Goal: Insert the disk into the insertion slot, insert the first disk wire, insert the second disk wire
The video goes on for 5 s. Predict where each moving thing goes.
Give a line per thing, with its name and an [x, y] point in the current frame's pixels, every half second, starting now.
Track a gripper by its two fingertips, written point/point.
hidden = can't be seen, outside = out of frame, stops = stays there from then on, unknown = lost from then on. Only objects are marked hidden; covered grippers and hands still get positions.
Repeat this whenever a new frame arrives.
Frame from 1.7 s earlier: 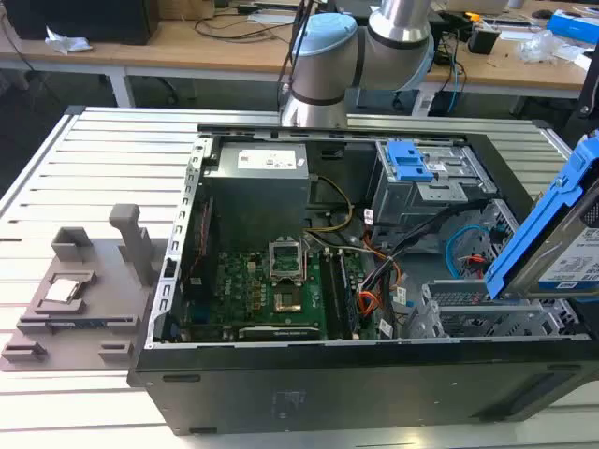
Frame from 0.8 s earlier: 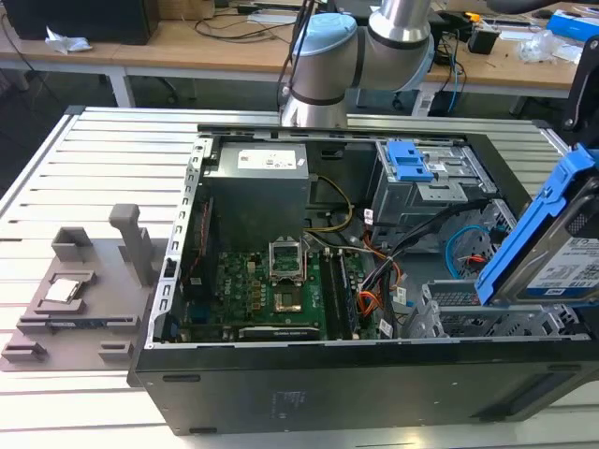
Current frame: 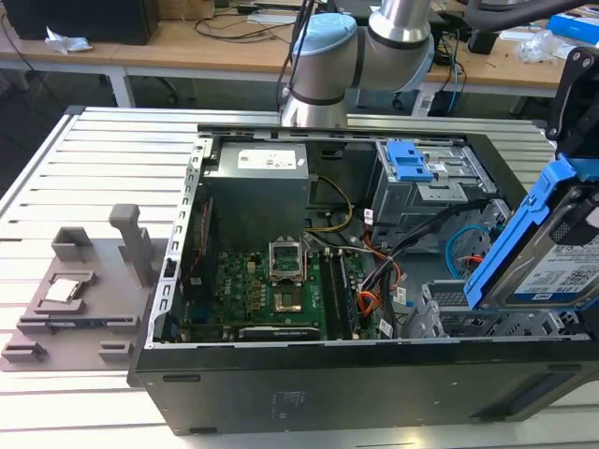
hard disk in blue caddy: [568, 241] [560, 229] [553, 219] [547, 215] [541, 214] [537, 216] [532, 220] [531, 223] [529, 227] [526, 229] [524, 231]
gripper: [546, 207]/[565, 234] [534, 202]/[552, 229] [522, 187]/[538, 211] [516, 181]/[532, 205] [511, 184]/[526, 207] [507, 188]/[521, 211] [503, 192]/[517, 215] [501, 195]/[515, 218] [498, 199]/[511, 222] [493, 204]/[506, 227] [491, 202]/[503, 225]

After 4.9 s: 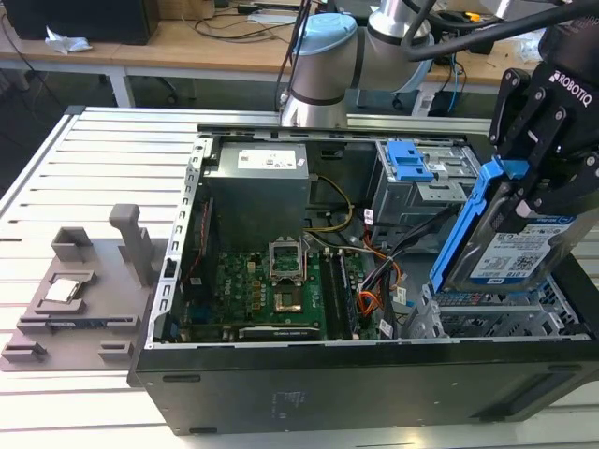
hard disk in blue caddy: [523, 231] [525, 232] [528, 234] [530, 235] [530, 237] [528, 240] [524, 243] [519, 249] [514, 257] [510, 263] [507, 268]
gripper: [491, 203]/[503, 225] [491, 203]/[504, 225] [495, 198]/[509, 221] [498, 203]/[513, 227] [499, 208]/[515, 232] [496, 210]/[511, 234] [493, 214]/[508, 238] [488, 222]/[502, 246] [484, 228]/[498, 252] [480, 234]/[494, 258] [478, 237]/[491, 261]

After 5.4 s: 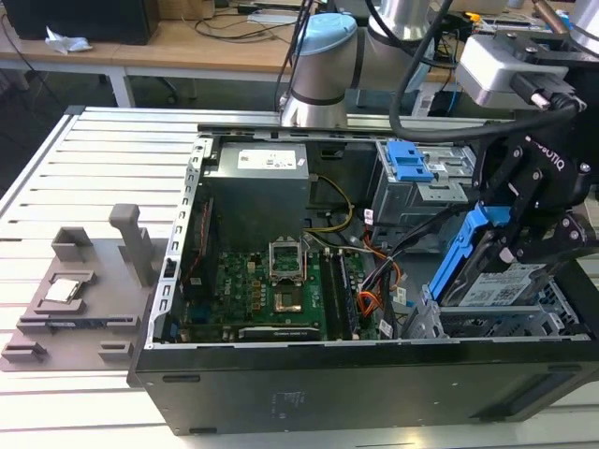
hard disk in blue caddy: [504, 271] [502, 275] [494, 285] [481, 303] [473, 313] stops
gripper: [476, 241]/[489, 265] [473, 246]/[486, 269] [472, 248]/[484, 272] [471, 245]/[486, 275] [471, 245]/[486, 275] [473, 252]/[482, 269] [478, 260]/[478, 260] [478, 260]/[478, 261] [487, 258]/[487, 259] [500, 255]/[500, 256] [506, 258]/[506, 259]

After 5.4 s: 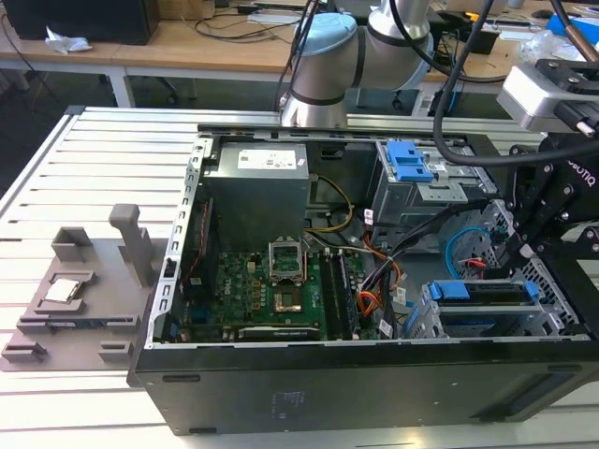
red disk wire with black connector: [483, 266] [483, 266] [483, 266] [483, 266] [483, 266] [483, 266] [483, 266] [484, 266] [485, 267] [489, 268] [497, 268]
gripper: [508, 259]/[509, 260] [509, 259]/[509, 260] [509, 260]/[509, 260] [506, 254]/[512, 266] [502, 255]/[512, 272] [491, 257]/[500, 274] [489, 260]/[497, 277] [490, 264]/[495, 273] [491, 265]/[494, 272] [502, 265]/[505, 272] [518, 265]/[521, 272]

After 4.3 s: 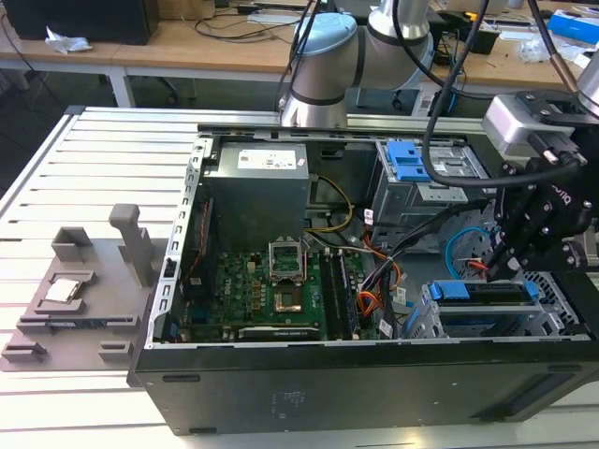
red disk wire with black connector: [486, 268] [494, 268] [502, 268] [508, 268] [504, 268] [499, 269] [495, 270] [492, 271] stops
gripper: [492, 266]/[495, 272] [512, 265]/[515, 272] [521, 265]/[525, 272] [525, 267]/[529, 273] [525, 269]/[529, 275] [512, 269]/[515, 275] [506, 269]/[510, 275] [504, 270]/[507, 276] [502, 271]/[505, 278] stops

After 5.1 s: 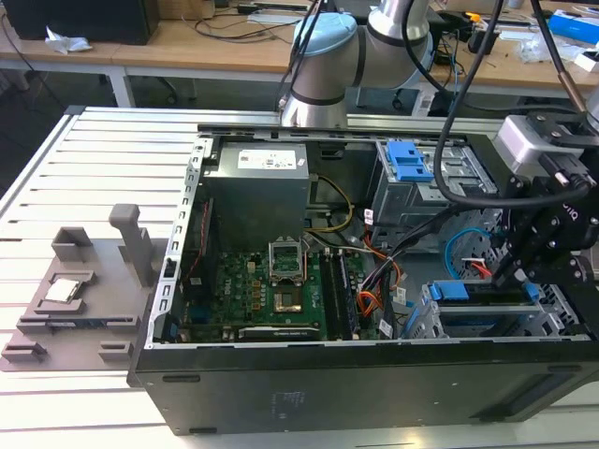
gripper: [502, 276]/[505, 282] [503, 278]/[506, 284] [503, 279]/[506, 285] [503, 279]/[506, 285] [505, 272]/[511, 285] [513, 260]/[520, 273] [528, 245]/[528, 246] [530, 243]/[530, 243] [530, 243]/[530, 243] [530, 243]/[530, 243] [525, 235]/[535, 251]

